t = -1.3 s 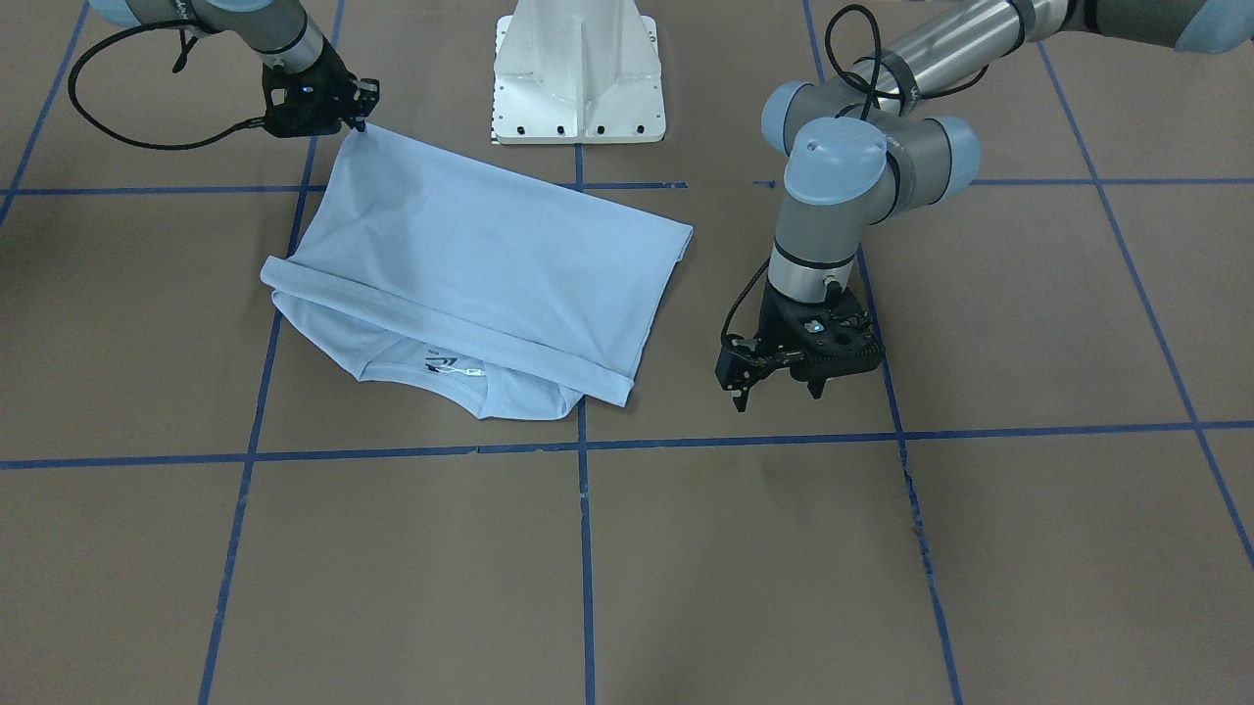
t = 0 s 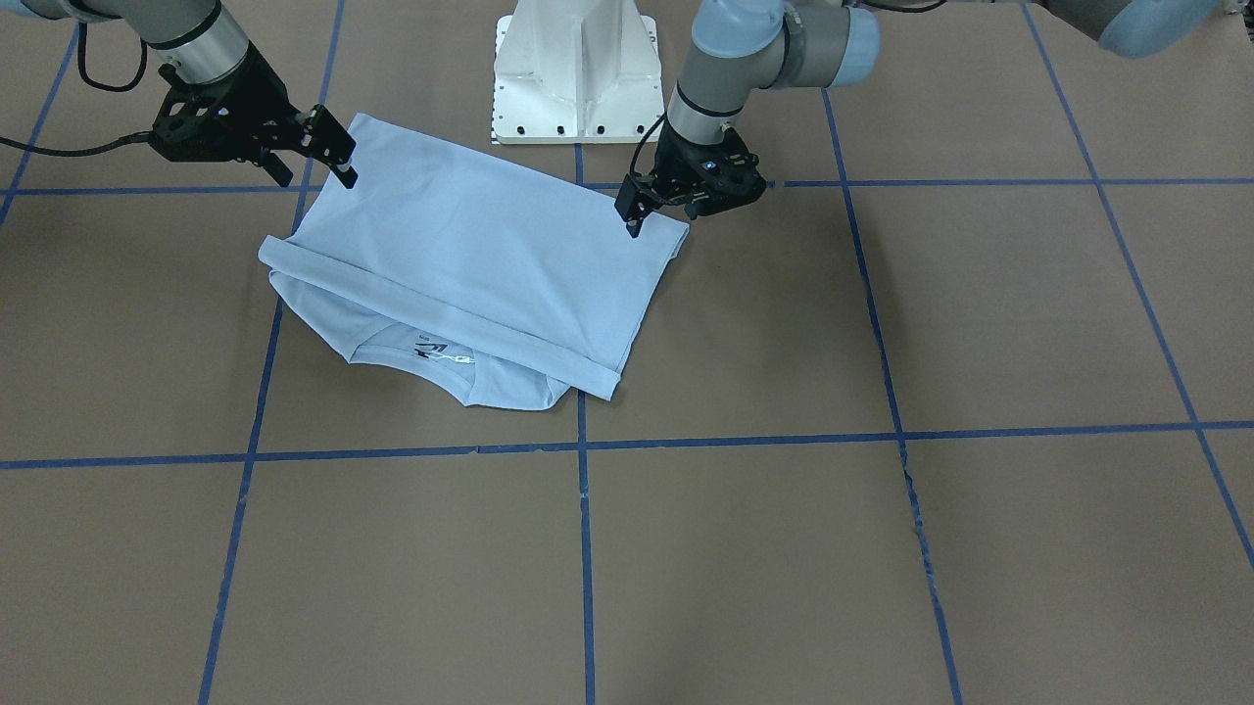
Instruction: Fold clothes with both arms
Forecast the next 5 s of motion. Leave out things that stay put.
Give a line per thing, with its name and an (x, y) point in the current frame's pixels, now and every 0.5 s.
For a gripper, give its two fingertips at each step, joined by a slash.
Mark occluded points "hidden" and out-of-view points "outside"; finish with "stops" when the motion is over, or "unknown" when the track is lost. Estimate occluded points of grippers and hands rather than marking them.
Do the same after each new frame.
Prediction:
light blue T-shirt: (472, 262) (472, 262) (472, 262) (472, 262) (472, 262) (473, 263) (484, 276) (507, 307) (565, 372) (584, 403) (592, 418)
robot's left gripper: (687, 219)/(633, 234) (674, 197)/(629, 216) (686, 211)/(642, 231) (687, 216)/(648, 234) (678, 226)/(659, 235) (668, 231)/(668, 231) (683, 250)/(683, 250) (702, 329)/(701, 329) (749, 469)/(749, 469) (737, 554)/(737, 554) (741, 584)/(739, 584)
robot's right gripper: (352, 186)/(293, 185) (353, 200)/(293, 200) (353, 201)/(293, 201) (353, 201)/(293, 201) (353, 203)/(293, 203) (354, 204)/(294, 204) (353, 205)/(294, 205) (352, 209)/(292, 208) stops

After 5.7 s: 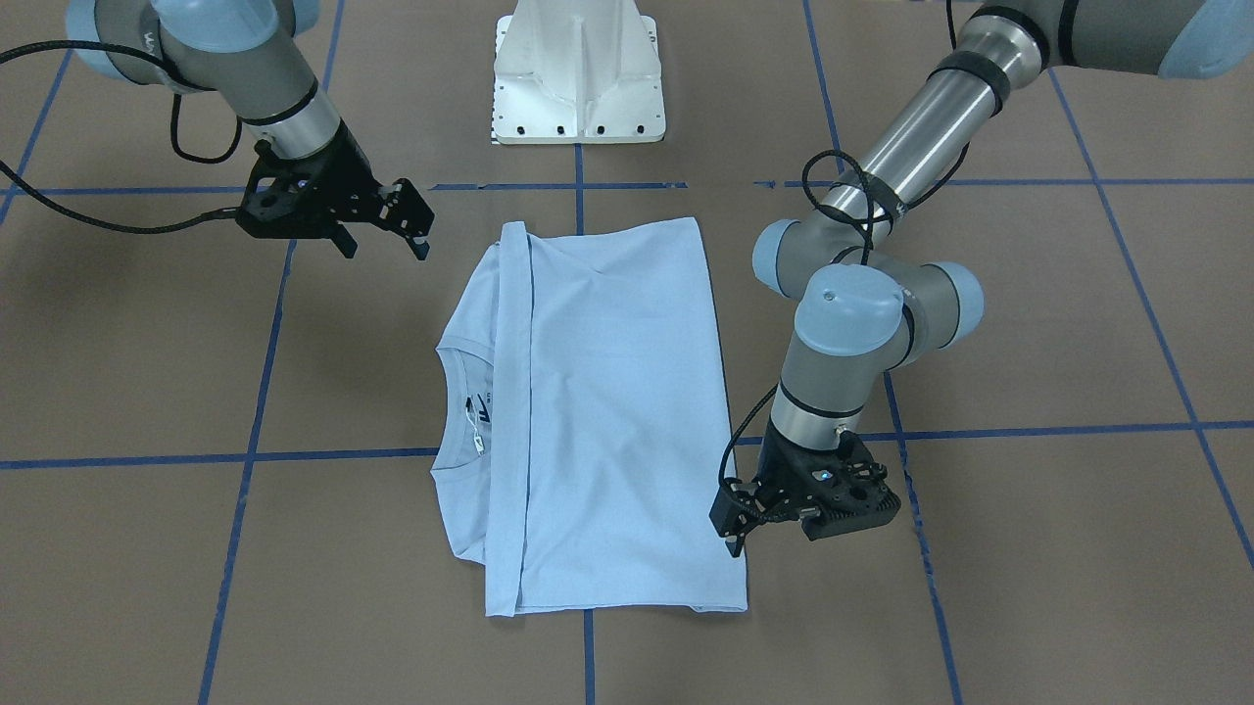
robot's left gripper: (803, 540)/(733, 554) (831, 461)/(758, 468) (838, 439)/(765, 444) (836, 437)/(764, 442) (835, 437)/(763, 441) (835, 437)/(762, 441) (831, 435)/(758, 440) (814, 429)/(743, 432) stops
robot's right gripper: (421, 256)/(355, 254) (496, 282)/(425, 282) (541, 284)/(472, 284) (548, 306)/(481, 306) (542, 314)/(477, 313) (527, 315)/(463, 312) (506, 319)/(440, 315) (473, 329)/(405, 324) (444, 338)/(374, 333) (478, 331)/(406, 331) (511, 353)/(441, 357)

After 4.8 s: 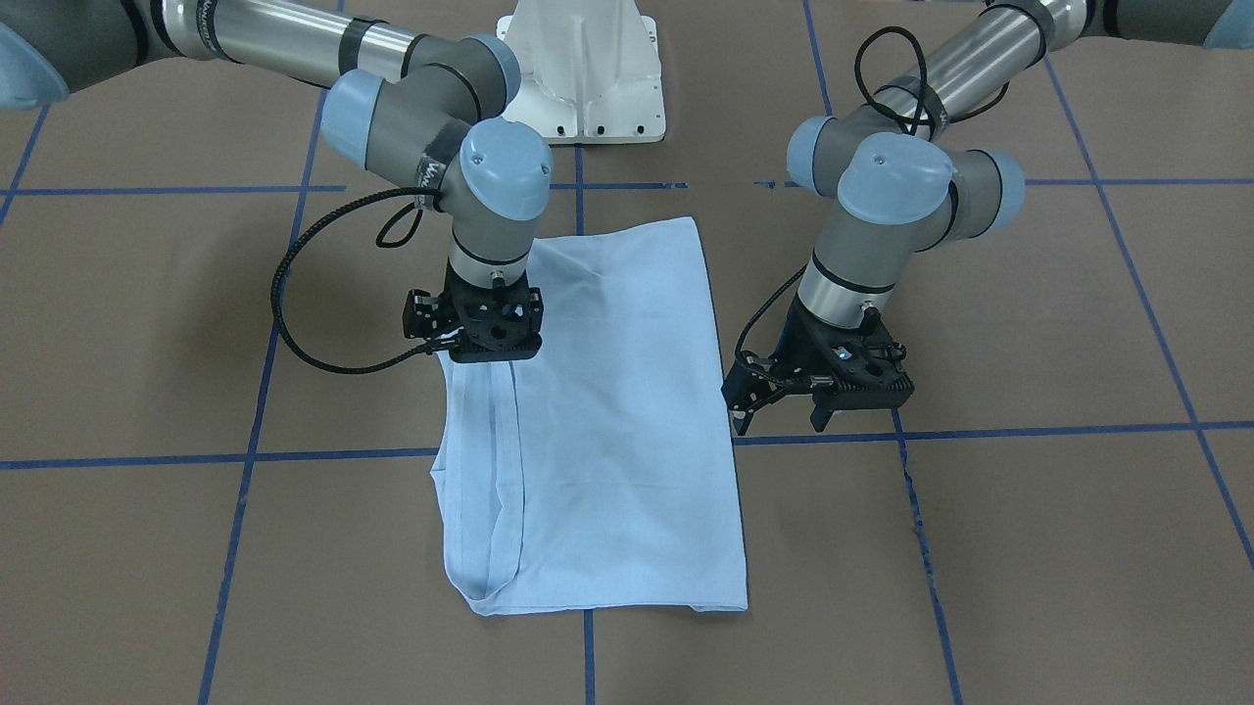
robot's right gripper: (501, 344)/(430, 348) (513, 354)/(444, 359) (506, 358)/(438, 362) (504, 358)/(437, 361) (484, 369)/(415, 373) (452, 380)/(381, 383) (464, 373)/(388, 378) (506, 411)/(431, 419) (513, 462)/(440, 472) (488, 482)/(413, 493) (446, 503)/(368, 516)

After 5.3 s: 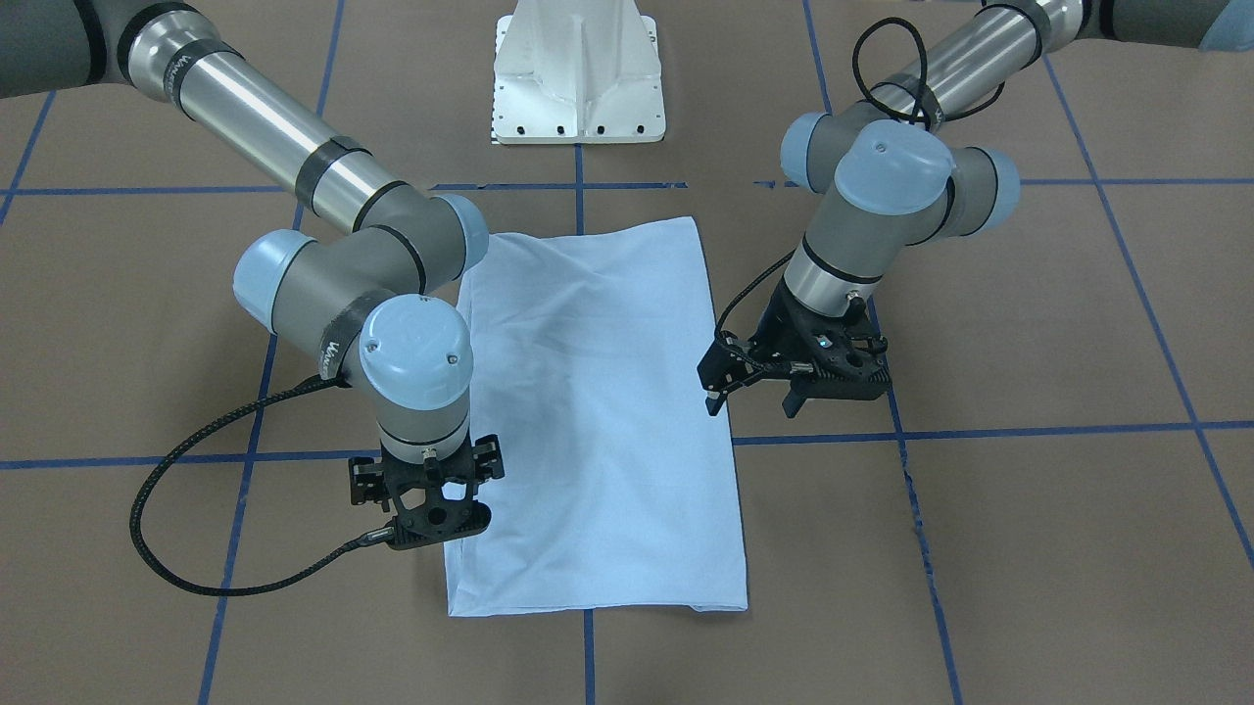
robot's left gripper: (783, 413)/(712, 410) (761, 297)/(701, 298) (716, 228)/(668, 250) (698, 207)/(654, 233) (706, 218)/(665, 245) (703, 220)/(666, 244) (698, 223)/(667, 243) (691, 230)/(674, 242) (679, 228)/(678, 229) (672, 219)/(670, 220) (669, 218)/(667, 219)
robot's right gripper: (467, 487)/(388, 502) (463, 383)/(384, 401) (453, 286)/(378, 300) (456, 277)/(382, 289) (456, 277)/(382, 289) (455, 278)/(380, 290) (454, 278)/(379, 290) (453, 280)/(378, 292) (453, 277)/(378, 287) (488, 253)/(421, 247) (513, 239)/(453, 226)

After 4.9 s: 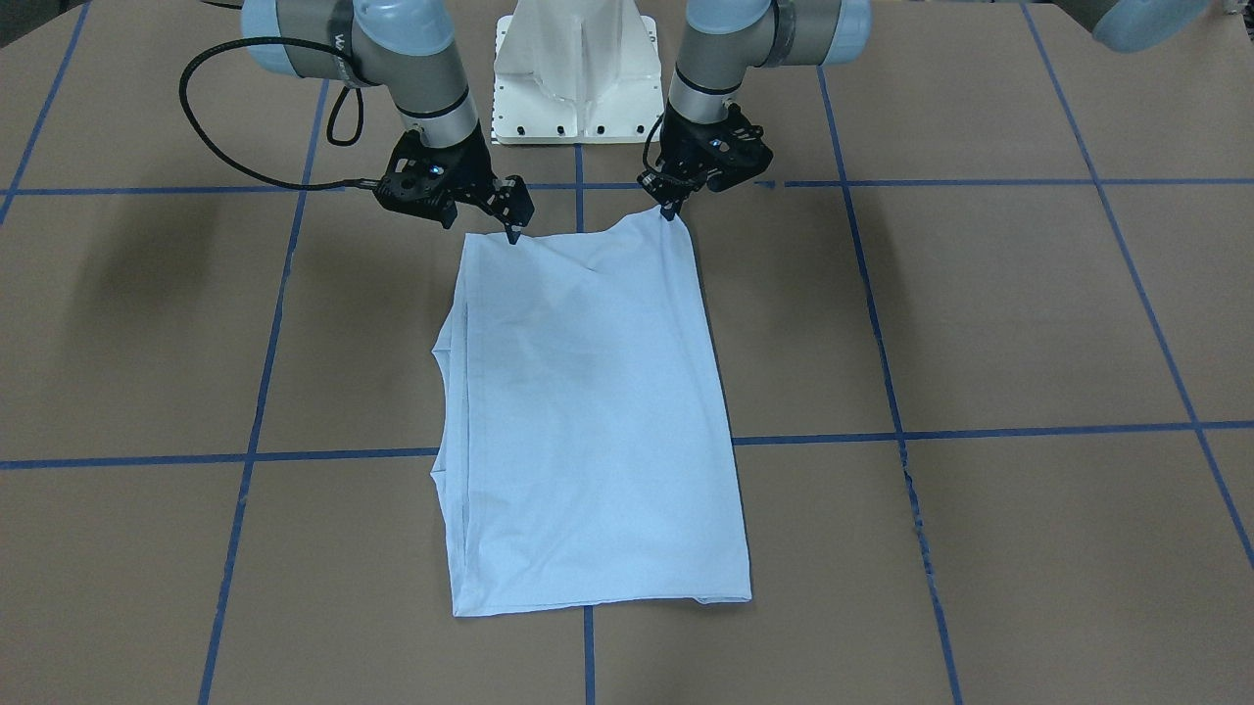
light blue T-shirt: (588, 419) (588, 419) (588, 419) (588, 419) (588, 418) (588, 417) (588, 417) (583, 374) (577, 323) (575, 323) (576, 352)
robot's left gripper: (669, 218)/(668, 218) (666, 217)/(665, 218) (665, 217)/(664, 217) (665, 217)/(664, 217) (665, 217)/(663, 217) (661, 214)/(660, 215) (659, 213)/(657, 213) (659, 200)/(657, 200) (663, 128)/(662, 129) (669, 129)/(668, 129) (693, 259)/(691, 259)
robot's right gripper: (513, 241)/(452, 227) (508, 247)/(450, 232) (507, 259)/(449, 244) (509, 263)/(452, 248) (509, 262)/(462, 250) (501, 261)/(485, 257) (497, 261)/(493, 260) (497, 237)/(493, 236) (481, 165)/(477, 165) (486, 189)/(482, 188) (491, 307)/(487, 306)

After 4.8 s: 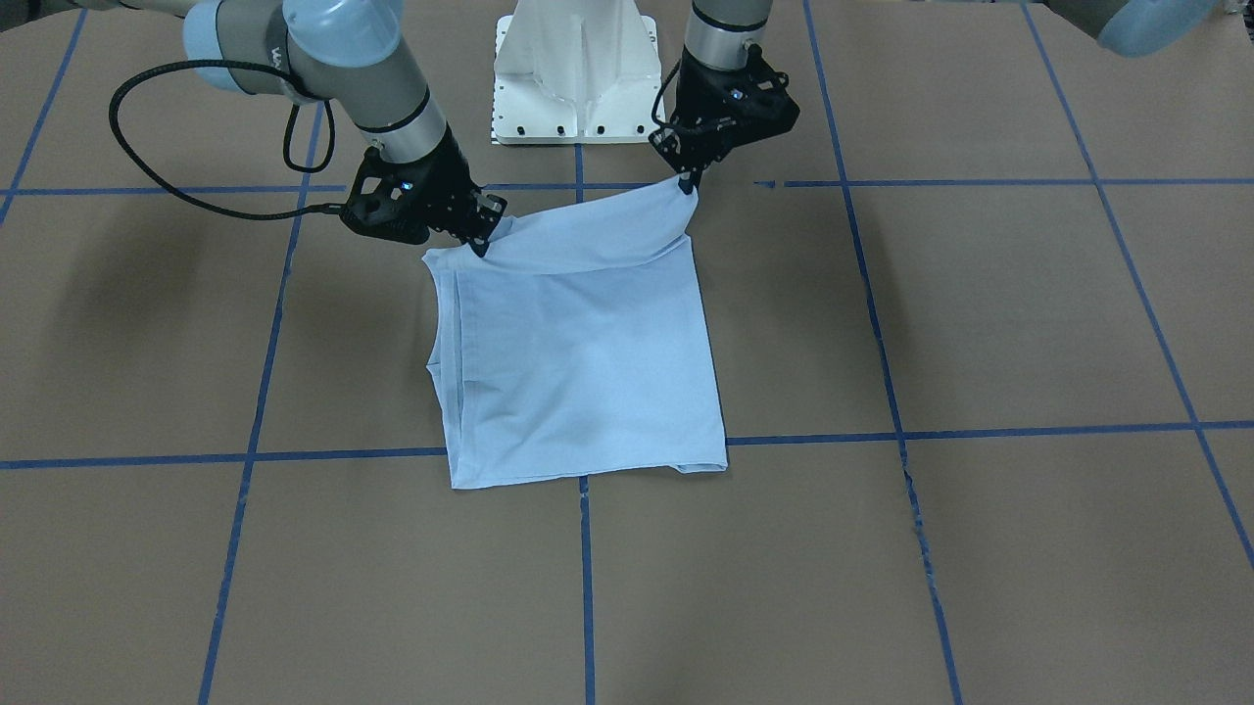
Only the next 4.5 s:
light blue T-shirt: (576, 343) (575, 362) (575, 381) (574, 400) stops
robot's left gripper: (686, 189)/(685, 189) (695, 315)/(693, 315) (712, 411)/(705, 414) (785, 486)/(730, 508) (843, 472)/(774, 487) (877, 456)/(807, 467) (880, 454)/(810, 464) (885, 452)/(816, 463) (981, 454)/(906, 454) outside/(1194, 408)
robot's right gripper: (482, 249)/(478, 248) (498, 358)/(494, 357) (488, 430)/(480, 427) (488, 497)/(434, 473) (518, 472)/(449, 449) (556, 393)/(485, 385) (556, 432)/(486, 430) (532, 478)/(456, 478) (398, 523)/(311, 527) (16, 464)/outside

